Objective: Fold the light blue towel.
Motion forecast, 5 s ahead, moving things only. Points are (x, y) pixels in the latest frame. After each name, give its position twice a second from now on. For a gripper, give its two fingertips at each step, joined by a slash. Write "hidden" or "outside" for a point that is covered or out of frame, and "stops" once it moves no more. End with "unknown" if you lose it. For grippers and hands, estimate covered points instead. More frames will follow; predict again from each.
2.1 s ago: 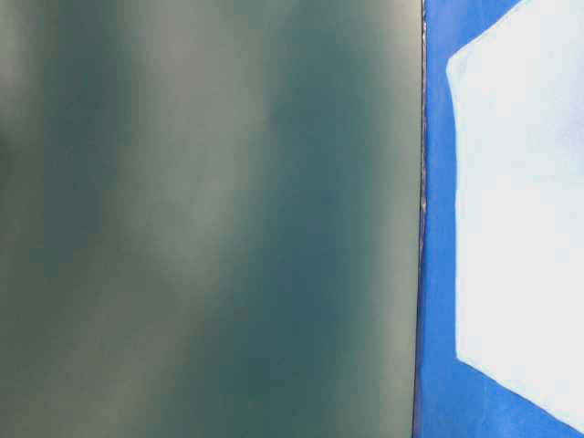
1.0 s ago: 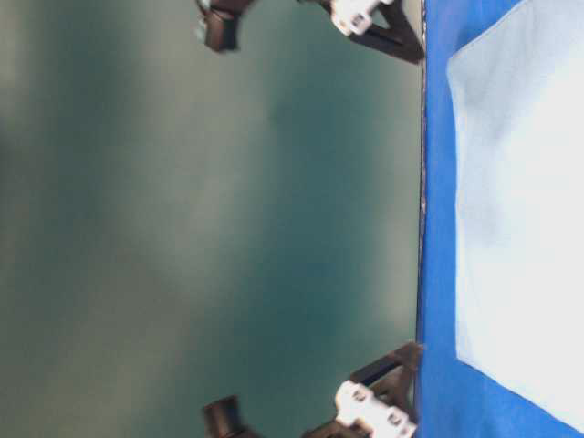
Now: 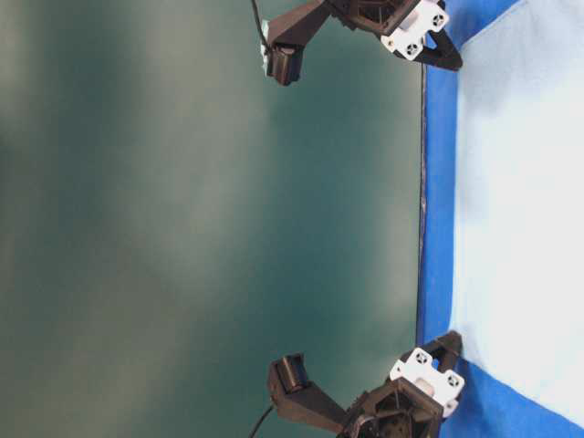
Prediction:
light blue towel: (523, 205) (509, 210) (510, 208) (532, 207) (550, 211) (550, 211) (550, 210) (551, 210) (551, 210) (540, 211) (499, 209)
left gripper: (454, 333)/(461, 339) (418, 338)/(425, 343) (431, 359)/(438, 365) (490, 399)/(499, 407) (524, 416)/(539, 425) (498, 399)/(524, 408) (473, 381)/(508, 392) (491, 368)/(531, 377) (524, 372)/(556, 377) (522, 363)/(531, 371) (450, 354)/(460, 363)
right gripper: (456, 69)/(462, 64) (423, 74)/(429, 68) (433, 51)/(438, 44) (453, 24)/(459, 16) outside outside (456, 5)/(479, 3) (502, 19)/(513, 13) (533, 27)/(543, 18) (514, 28)/(521, 19) (445, 26)/(452, 17)

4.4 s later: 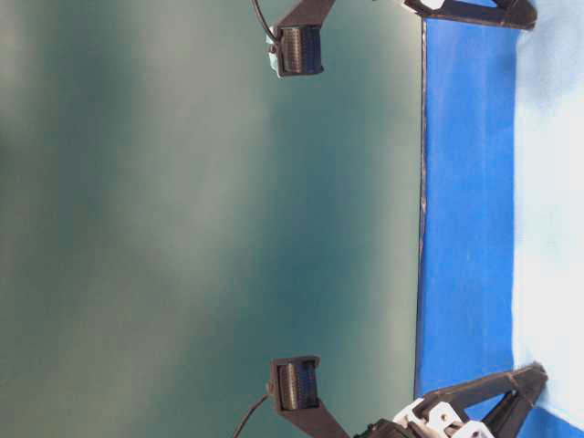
light blue towel: (549, 212) (508, 209) (466, 206) (431, 195) (424, 147) (420, 77) (450, 62) (488, 122) (503, 146) (510, 156) (514, 166)
left gripper: (537, 365)/(546, 373) (466, 356)/(475, 365) (394, 347)/(404, 356) (333, 310)/(344, 319) (317, 153)/(331, 161) (313, 36)/(329, 39) (393, 40)/(407, 41) (525, 142)/(533, 147) (582, 179)/(582, 188) (564, 208)/(582, 217) (370, 310)/(390, 331)
right gripper: (528, 28)/(536, 19) (460, 26)/(467, 18) (391, 24)/(398, 16) (330, 41)/(337, 33) (301, 131)/(308, 125) (294, 102)/(300, 96) (321, 81)/(327, 75) (365, 165)/(371, 159) (379, 198)/(385, 192) (368, 199)/(375, 192) (314, 142)/(322, 135)

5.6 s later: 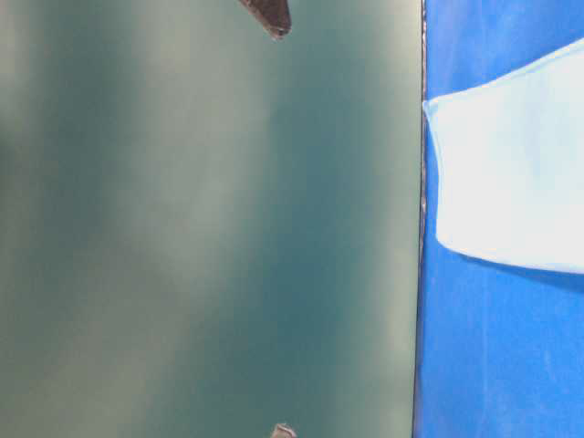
light blue towel: (514, 168) (514, 168) (514, 168) (515, 168) (517, 169) (503, 168) (500, 165) (513, 161) (526, 157) (540, 158) (542, 162)
left gripper: (281, 425)/(293, 433) (286, 405)/(297, 413) (347, 274)/(358, 279) (435, 223)/(444, 229) (454, 229)/(463, 235) (419, 228)/(428, 234) (415, 231)/(425, 238) (459, 241)/(470, 249) (502, 251)/(514, 260) (536, 263)/(562, 270) (487, 284)/(533, 291)
right gripper: (277, 38)/(288, 31) (290, 49)/(302, 42) (369, 99)/(376, 93) (442, 121)/(449, 115) (456, 137)/(462, 130) (425, 129)/(432, 122) (419, 118)/(427, 111) (451, 103)/(459, 95) (482, 87)/(491, 79) (528, 80)/(540, 70) (504, 66)/(520, 55)

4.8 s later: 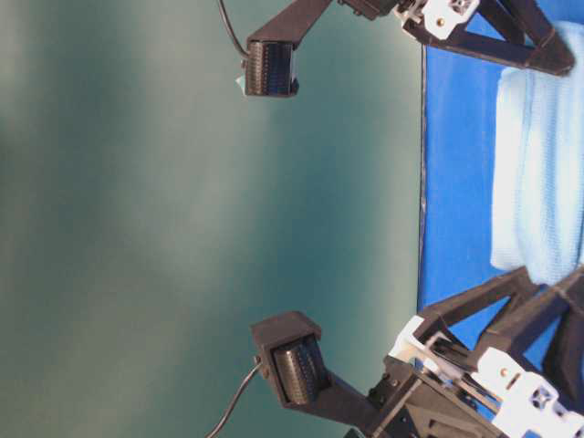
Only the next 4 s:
left gripper: (537, 270)/(582, 272) (405, 307)/(449, 322) outside outside outside outside outside outside outside
right gripper: (559, 74)/(573, 63) (411, 54)/(433, 41) outside outside outside outside outside outside outside

